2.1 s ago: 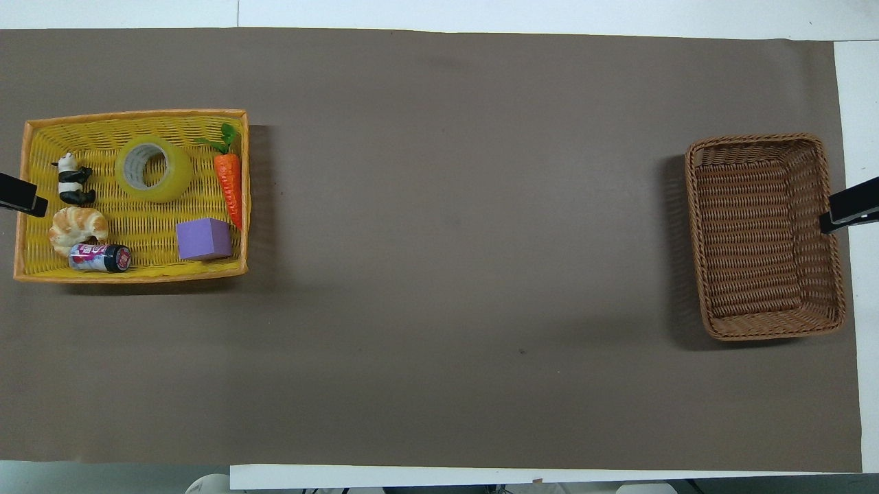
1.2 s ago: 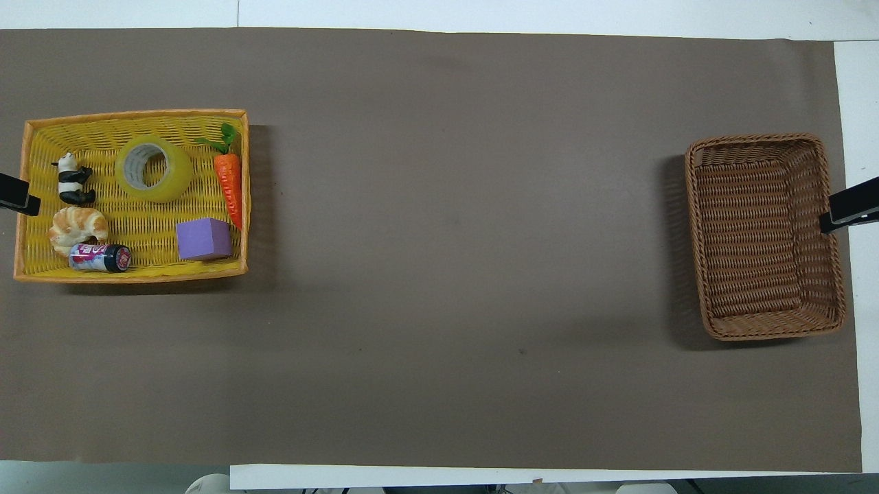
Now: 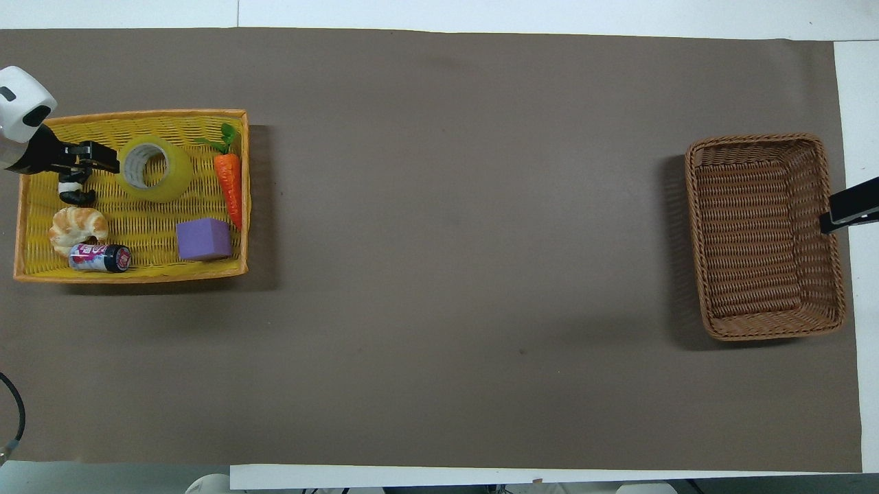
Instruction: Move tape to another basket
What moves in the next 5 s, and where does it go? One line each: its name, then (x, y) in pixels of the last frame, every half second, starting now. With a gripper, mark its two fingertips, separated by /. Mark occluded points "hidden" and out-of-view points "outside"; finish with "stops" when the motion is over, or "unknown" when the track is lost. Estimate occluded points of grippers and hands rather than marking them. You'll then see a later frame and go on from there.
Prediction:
yellow tape roll: (154, 169) (154, 169) (154, 169) (152, 170) (185, 145) (294, 144) (366, 158) (381, 164) (324, 159) (286, 161) (478, 234)
robot's left gripper: (113, 166)/(69, 168) (133, 160)/(92, 166) (145, 176)/(112, 181) (137, 179)/(126, 181) (143, 144)/(131, 148) (282, 158)/(270, 163) (369, 178)/(356, 182) (365, 177)/(352, 182) (288, 168)/(275, 174) (253, 169)/(241, 174) (495, 261)/(480, 264)

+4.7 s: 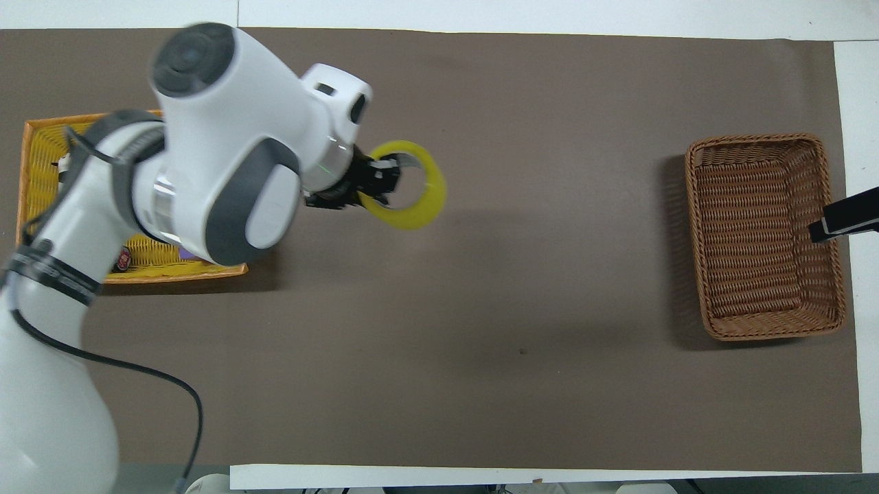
yellow tape roll: (402, 184) (529, 268) (499, 248) (484, 239) (479, 240) (474, 243) (470, 247) (469, 249) (468, 249) stops
robot's left gripper: (373, 194)/(360, 199) (502, 274)/(487, 276) (476, 259)/(462, 262) (459, 247)/(445, 251) (455, 249)/(441, 253) (449, 252)/(435, 255) (446, 257)/(432, 260) (445, 257)/(432, 261) (442, 257)/(428, 260) (442, 257)/(428, 260) (433, 240)/(381, 254)
robot's right gripper: outside/(819, 233) (857, 226)/(792, 227) (726, 217)/(689, 212) (586, 211)/(568, 192) (540, 226)/(520, 204) (532, 238)/(515, 213) (512, 242)/(494, 215) (506, 252)/(486, 227) (496, 250)/(484, 235) stops

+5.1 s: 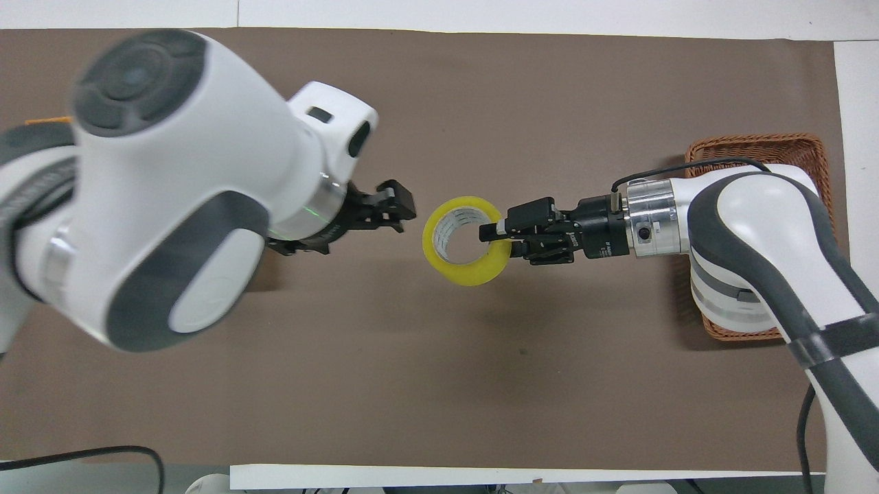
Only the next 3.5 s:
yellow tape roll: (467, 240) (518, 224) (682, 210) (758, 232) stops
robot's left gripper: (390, 223)/(325, 243) (116, 194)/(41, 212) outside outside outside outside (9, 175)/outside outside
robot's right gripper: (496, 249)/(484, 235) (515, 246)/(502, 233) (694, 211)/(685, 200) (797, 241)/(793, 236) (779, 244)/(772, 243) (830, 209)/(795, 223) outside/(823, 224) outside/(850, 223)

